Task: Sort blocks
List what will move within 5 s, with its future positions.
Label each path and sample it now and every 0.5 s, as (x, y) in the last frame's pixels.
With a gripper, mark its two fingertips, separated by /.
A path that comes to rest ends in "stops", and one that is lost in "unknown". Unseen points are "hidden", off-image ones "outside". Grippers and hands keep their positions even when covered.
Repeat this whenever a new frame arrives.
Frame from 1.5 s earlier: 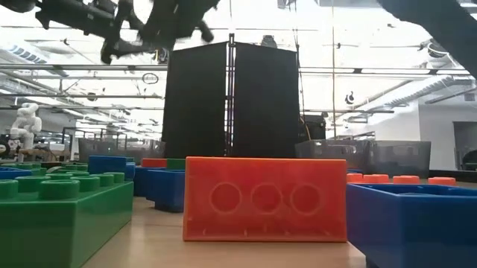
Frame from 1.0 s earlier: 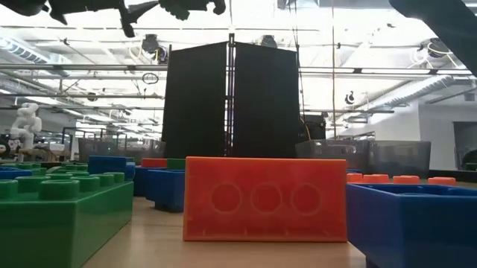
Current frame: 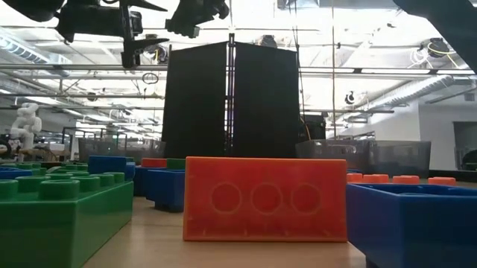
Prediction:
green block: (183, 28) (181, 35) (180, 41) (179, 46) (176, 51) (175, 54) hidden hidden hidden hidden hidden
robot's left gripper: (168, 39)/(167, 12) (171, 41)/(170, 14) (177, 48)/(177, 23) (178, 49)/(179, 34) (178, 48)/(179, 40) (158, 94)/(162, 89) (129, 131)/(138, 130) (131, 128)/(148, 124) (135, 107)/(151, 99) (136, 104)/(151, 94) (136, 104)/(151, 94)
robot's right gripper: (173, 27)/(178, 28) (168, 26)/(173, 27) (166, 38)/(172, 39) (168, 42)/(173, 43) (167, 41)/(173, 43) (200, 69)/(210, 67) (213, 77)/(221, 75) (281, 72)/(270, 92) (324, 129)/(310, 138) (322, 179)/(310, 177) (313, 167)/(311, 167)

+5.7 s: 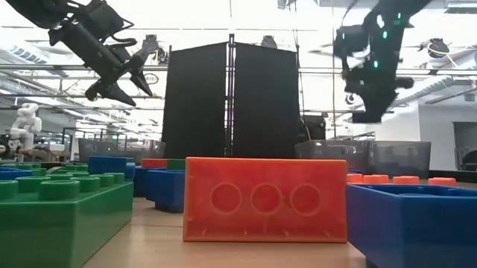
blue block: (366, 118) (367, 141) hidden hidden hidden hidden hidden hidden hidden hidden hidden
robot's left gripper: (136, 104)/(151, 94) (136, 104)/(151, 94) (136, 104)/(151, 94) (136, 104)/(151, 94) (134, 106)/(150, 96) (133, 107)/(149, 97) (133, 107)/(149, 97) (133, 107)/(149, 98) (133, 108)/(148, 98) (132, 108)/(148, 98) (129, 111)/(144, 103)
robot's right gripper: (371, 124)/(375, 123) (366, 143)/(381, 140) (325, 89)/(327, 103) (336, 143)/(321, 154) (339, 198)/(328, 194) (327, 164)/(328, 164) (366, 104)/(374, 103) (370, 134)/(380, 130) (321, 112)/(336, 119) (331, 90)/(303, 105) (354, 136)/(300, 131)

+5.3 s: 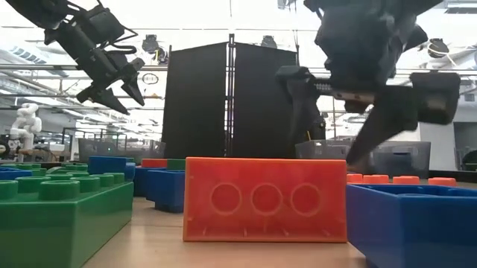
blue block: hidden hidden hidden (293, 116) (345, 113) (370, 131) hidden hidden hidden hidden hidden
robot's right gripper: (346, 164)/(291, 147) (345, 212)/(286, 189) (297, 192)/(284, 185) (279, 97)/(276, 97) (359, 125)/(366, 123) (357, 134)/(368, 133) (313, 120)/(332, 128) (308, 131)/(306, 141) (326, 180)/(313, 183) (317, 195)/(315, 195) (312, 107)/(317, 109)

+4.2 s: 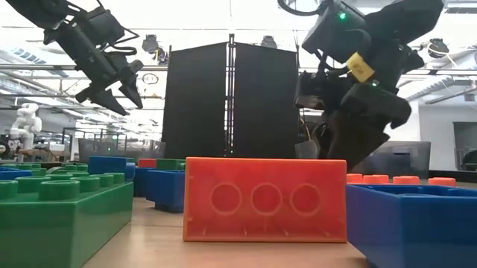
blue block: hidden (312, 137) (352, 101) (374, 117) hidden hidden hidden hidden hidden hidden hidden
orange block: hidden hidden hidden hidden hidden hidden hidden hidden hidden (271, 127) (296, 126)
robot's right gripper: (324, 195)/(314, 194) (310, 175)/(311, 176) (342, 97)/(350, 97) (371, 121)/(381, 120) (358, 136)/(378, 135) (290, 75)/(299, 90) (274, 116)/(271, 123) (282, 172)/(271, 172) (278, 189)/(278, 189) (243, 97)/(248, 100) (276, 110)/(283, 110)

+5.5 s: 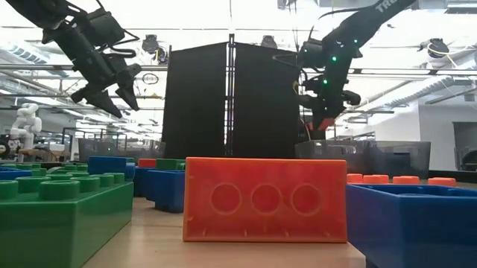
blue block: hidden hidden hidden hidden hidden hidden hidden hidden (231, 146) (213, 107) (241, 116)
robot's right gripper: (316, 129)/(322, 128) (317, 154)/(324, 152) (315, 159)/(329, 156) (282, 100)/(290, 110) (250, 111)/(265, 118) (236, 147)/(255, 154) (231, 180)/(253, 186) (240, 188)/(251, 190) (220, 148)/(230, 150) (208, 108)/(215, 109) (238, 124)/(243, 124)

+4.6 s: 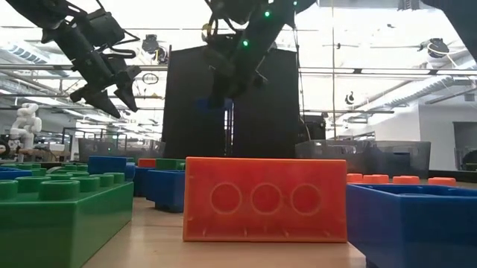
blue block: (214, 105) (247, 118) (282, 100) (341, 114) (370, 135) (367, 130) (376, 135) hidden hidden hidden hidden
robot's right gripper: (211, 108)/(218, 109) (244, 123)/(249, 123) (280, 103)/(285, 104) (337, 118)/(344, 118) (365, 138)/(373, 138) (359, 134)/(368, 135) (374, 140)/(384, 142) (380, 155)/(390, 156) (365, 154)/(388, 158) (307, 108)/(324, 117) (289, 92)/(300, 110)

